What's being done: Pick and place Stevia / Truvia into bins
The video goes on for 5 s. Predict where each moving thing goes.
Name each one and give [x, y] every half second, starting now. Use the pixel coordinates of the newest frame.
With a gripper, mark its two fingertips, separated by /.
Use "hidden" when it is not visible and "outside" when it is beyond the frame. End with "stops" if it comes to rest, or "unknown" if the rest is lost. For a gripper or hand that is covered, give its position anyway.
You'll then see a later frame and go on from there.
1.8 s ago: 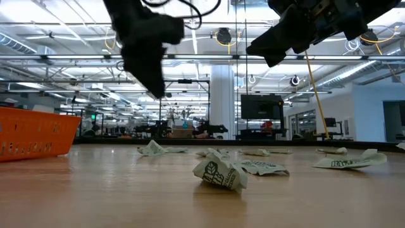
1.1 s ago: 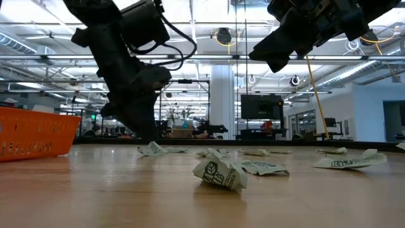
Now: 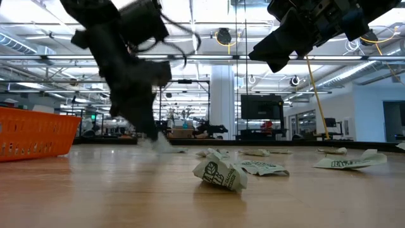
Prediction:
crumpled stevia packet: [156, 144] [79, 86] [35, 98] hidden hidden hidden hidden hidden hidden hidden hidden
crumpled stevia packet: [174, 150] [174, 150] [174, 150] [174, 150] [174, 150] [174, 150] [174, 150] [177, 150] [180, 150] [180, 147] [164, 117]
robot's left gripper: [157, 137]/[157, 137] [94, 70]/[94, 70] [30, 94]/[31, 94] [37, 116]/[37, 116] [48, 112]/[49, 112] [122, 63]/[123, 61] [159, 110]/[162, 110] [160, 149]/[164, 150] [170, 131]/[174, 130] [167, 151]/[171, 151] [165, 142]/[165, 142]
robot's right gripper: [251, 53]/[247, 58] [252, 55]/[248, 61] [252, 56]/[249, 61] [252, 56]/[249, 61] [249, 49]/[245, 54] [248, 48]/[244, 53] [248, 48]/[244, 53] [249, 49]/[245, 54] [263, 75]/[259, 80] [294, 124]/[293, 125] [322, 134]/[321, 135]

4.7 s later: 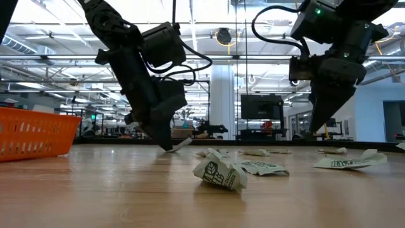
crumpled stevia packet: [179, 146] [154, 98] [45, 66] hidden hidden hidden hidden hidden hidden hidden hidden
crumpled stevia packet: [402, 147] [402, 147] [402, 147] [402, 147] [402, 147] [401, 151] [401, 157] [398, 154] [358, 112] [212, 18] [154, 47]
robot's left gripper: [168, 151]/[169, 151] [157, 112]/[157, 112] [41, 63]/[41, 63] outside outside [27, 108]/[24, 108] [50, 103]/[49, 103] [53, 102]/[52, 103] [67, 99]/[67, 100] [109, 76]/[111, 77] [112, 74]/[114, 75]
robot's right gripper: [307, 130]/[307, 132] [351, 140]/[348, 141] [379, 144]/[375, 145] [377, 144]/[372, 144] [377, 144]/[372, 144] outside outside/[399, 149] outside/[403, 174] [336, 116]/[336, 116] [201, 26]/[201, 26] [85, 43]/[85, 43]

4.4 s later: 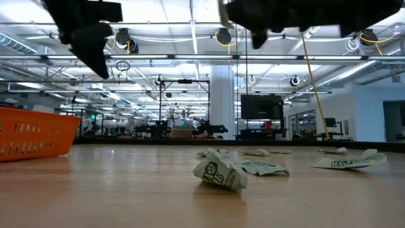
crumpled stevia packet: [224, 13] [165, 42] [107, 71] [48, 99] hidden hidden hidden hidden hidden hidden hidden
crumpled stevia packet: [333, 151] [333, 151] [333, 151] [333, 151] [333, 151] [333, 151] [333, 151] [333, 151] [333, 152] [271, 115] [172, 65]
robot's left gripper: [105, 78]/[107, 79] [113, 75]/[115, 76] [121, 72]/[124, 72] [125, 70]/[127, 71] [124, 71]/[127, 72] [125, 72]/[127, 72] [125, 72]/[127, 72] [125, 72]/[127, 72] [125, 72]/[127, 72] [127, 71]/[129, 71] [130, 69]/[133, 70]
robot's right gripper: [218, 18]/[218, 18] [104, 35]/[104, 35] [46, 61]/[46, 61] [59, 96]/[61, 96] [59, 71]/[65, 73] [188, 82]/[187, 84] [304, 123]/[300, 120] [331, 153]/[329, 150] [330, 159]/[330, 157] [279, 134]/[279, 134] [190, 39]/[190, 39]

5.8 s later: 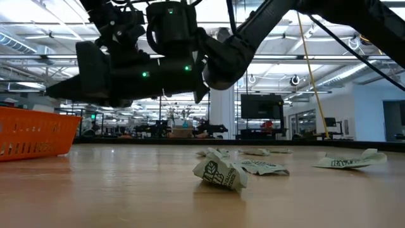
crumpled stevia packet: [279, 151] [279, 151] [279, 151] [279, 151] [279, 151] [279, 151] [279, 151] [277, 151] [263, 137] [209, 78] [108, 34]
robot's left gripper: [136, 69]/[138, 69] [135, 69]/[137, 70] [135, 70]/[137, 70] [136, 69]/[138, 69] [136, 69]/[138, 69] [136, 69]/[138, 69] [136, 69]/[139, 69] [136, 69]/[139, 69] [136, 69]/[139, 69] [138, 68]/[140, 68] [144, 63]/[146, 63]
robot's right gripper: [54, 89]/[54, 89] [50, 89]/[57, 91] [103, 64]/[106, 67] [247, 95]/[247, 94] [297, 123]/[297, 121] [287, 119]/[288, 120] [280, 140]/[279, 139] [279, 157]/[278, 154] [269, 148]/[269, 148] [223, 71]/[223, 71] [118, 21]/[118, 21]

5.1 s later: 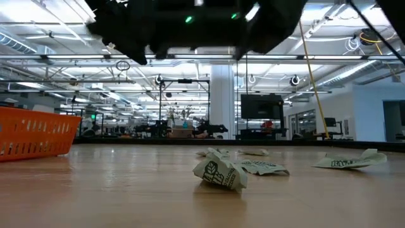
crumpled stevia packet: [87, 25] [65, 79] hidden hidden hidden hidden hidden hidden hidden hidden hidden
crumpled stevia packet: [254, 153] [254, 153] [254, 153] [254, 153] [254, 153] [255, 153] [255, 153] [255, 152] [238, 138] [154, 63] [84, 55]
robot's left gripper: [144, 63]/[146, 63] [139, 69]/[141, 69] [139, 69]/[141, 69] [139, 69]/[141, 69] [140, 69]/[142, 69] [141, 68]/[143, 68] [141, 68]/[143, 68] [141, 69]/[143, 68] [141, 68]/[143, 68] [148, 62]/[150, 61] [152, 59]/[154, 59]
robot's right gripper: [96, 31]/[96, 31] [67, 89]/[67, 89] [63, 89]/[69, 91] [95, 82]/[99, 84] [203, 130]/[203, 130] [257, 157]/[256, 154] [251, 132]/[250, 130] [260, 153]/[259, 151] [254, 152]/[254, 152] [152, 44]/[152, 45] [81, 47]/[81, 47]

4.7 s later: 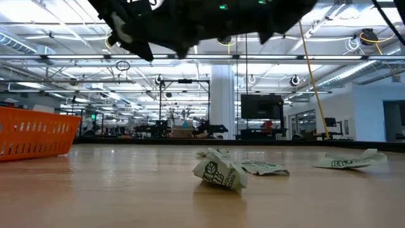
crumpled stevia packet: [121, 28] [59, 72] hidden hidden hidden hidden hidden hidden hidden hidden hidden
crumpled stevia packet: [213, 153] [213, 153] [213, 153] [213, 153] [213, 153] [213, 153] [213, 153] [212, 153] [215, 154] [209, 147] [202, 139]
robot's left gripper: [150, 60]/[153, 59] [152, 59]/[154, 59] [152, 59]/[154, 59] [152, 60]/[154, 59] [150, 62]/[152, 61] [150, 62]/[152, 62] [149, 62]/[152, 62] [153, 60]/[155, 58] [163, 74]/[163, 73] [183, 112]/[182, 112] [201, 112]/[201, 111]
robot's right gripper: [127, 33]/[127, 33] [64, 79]/[64, 79] [56, 92]/[62, 94] [85, 73]/[88, 74] [195, 105]/[194, 106] [215, 144]/[214, 140] [223, 154]/[222, 150] [215, 149]/[215, 148] [218, 152]/[217, 150] [227, 160]/[227, 160] [212, 148]/[212, 148]

